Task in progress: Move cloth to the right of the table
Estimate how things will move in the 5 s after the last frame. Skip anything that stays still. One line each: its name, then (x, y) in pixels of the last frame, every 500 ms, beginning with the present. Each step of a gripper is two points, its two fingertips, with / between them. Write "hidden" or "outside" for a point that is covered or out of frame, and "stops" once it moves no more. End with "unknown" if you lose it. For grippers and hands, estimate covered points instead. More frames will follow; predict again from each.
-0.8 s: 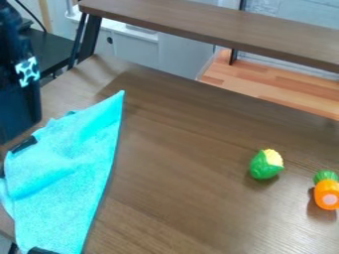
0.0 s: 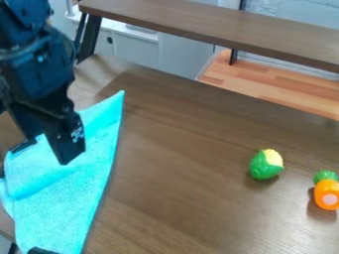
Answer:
turquoise cloth with black tape: (61, 173) (61, 173) (61, 173) (66, 173) (73, 172) (86, 172) (123, 174) (159, 177) (143, 175) (114, 173) (84, 171)
black robot gripper: (34, 137)/(71, 160) (41, 141)/(71, 162) (47, 145)/(71, 164) (57, 148)/(78, 167) (69, 152)/(89, 171) (85, 155)/(105, 175) (119, 158)/(141, 177) (154, 161)/(178, 179) (137, 160)/(161, 178) (107, 158)/(130, 176) (78, 157)/(100, 175)

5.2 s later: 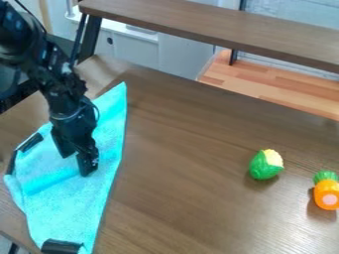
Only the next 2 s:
turquoise cloth with black tape: (72, 170) (92, 161) (142, 162) (168, 157) (164, 158)
black robot gripper: (66, 156)/(87, 174) (90, 144)/(113, 160) (137, 144)/(163, 156) (160, 141)/(187, 154) (159, 141)/(184, 155)

